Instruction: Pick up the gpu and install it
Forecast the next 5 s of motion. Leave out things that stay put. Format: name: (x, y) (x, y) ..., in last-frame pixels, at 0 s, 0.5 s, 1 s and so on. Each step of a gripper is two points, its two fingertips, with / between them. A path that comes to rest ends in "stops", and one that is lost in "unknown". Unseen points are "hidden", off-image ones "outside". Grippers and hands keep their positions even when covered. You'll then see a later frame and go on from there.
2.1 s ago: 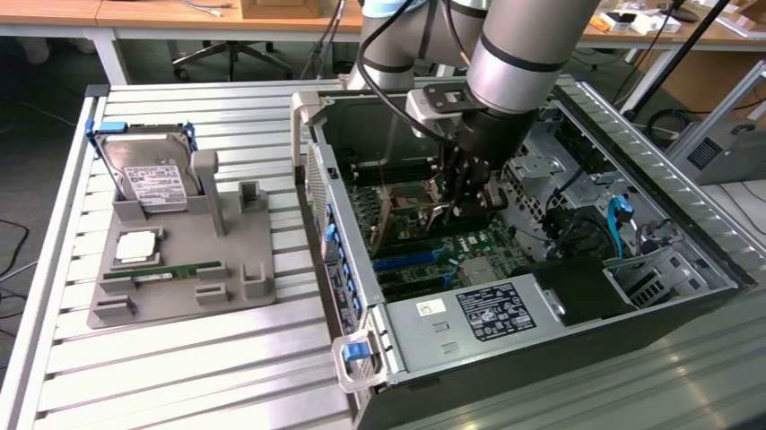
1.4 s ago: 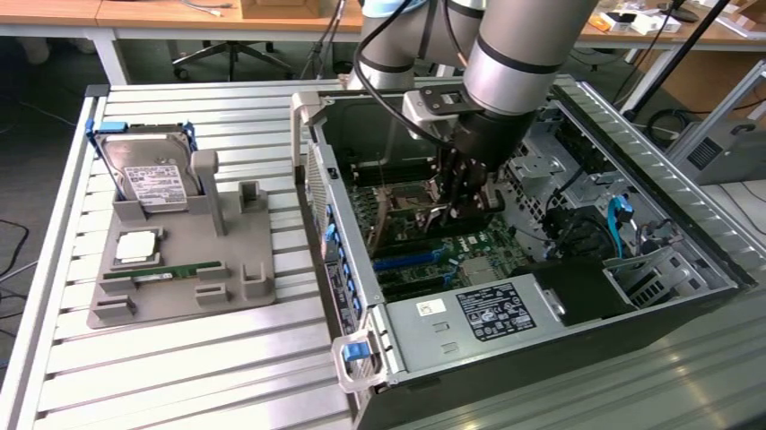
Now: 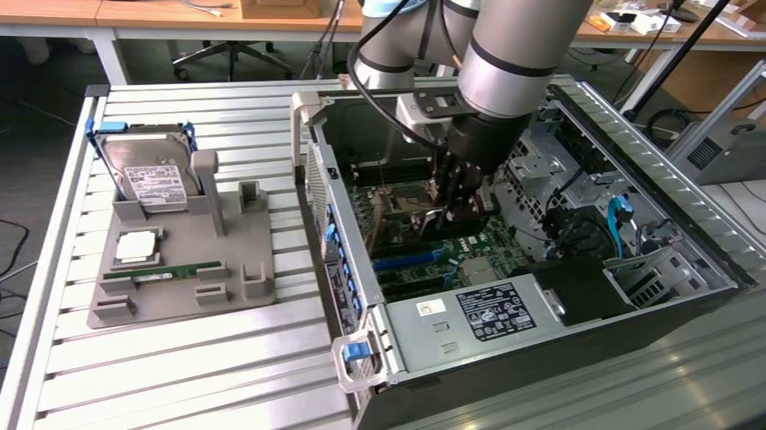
graphics card: (431, 226) (428, 227) (425, 229) (423, 232) (421, 234) (419, 237) (417, 239) stops
gripper: (450, 207)/(455, 216) (448, 208)/(453, 218) (445, 210)/(450, 220) (443, 212)/(448, 222) (442, 215)/(446, 225) (439, 218)/(444, 228) (435, 221)/(440, 231) (433, 223)/(437, 233) stops

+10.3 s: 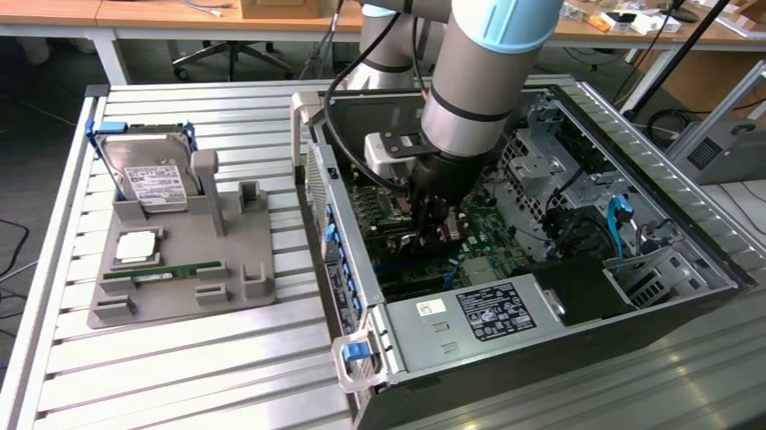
gripper: (427, 231)/(432, 241) (427, 231)/(431, 241) (427, 232)/(431, 242) (427, 232)/(431, 242) (426, 228)/(433, 245) (427, 220)/(435, 237) (432, 211)/(437, 223) (445, 215)/(446, 217) (460, 214)/(460, 215) stops

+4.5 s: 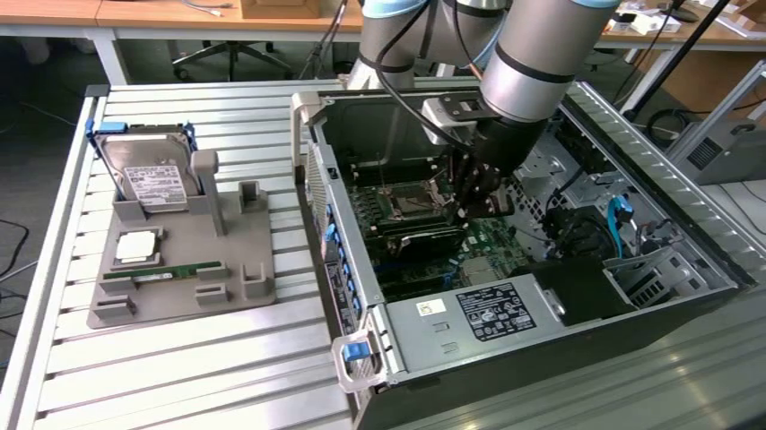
gripper: (465, 214)/(465, 214) (465, 214)/(465, 214) (464, 214)/(464, 214) (450, 216)/(450, 216) (435, 219)/(435, 219) (423, 223)/(423, 223) (413, 226)/(413, 226) (404, 228)/(404, 228) stops

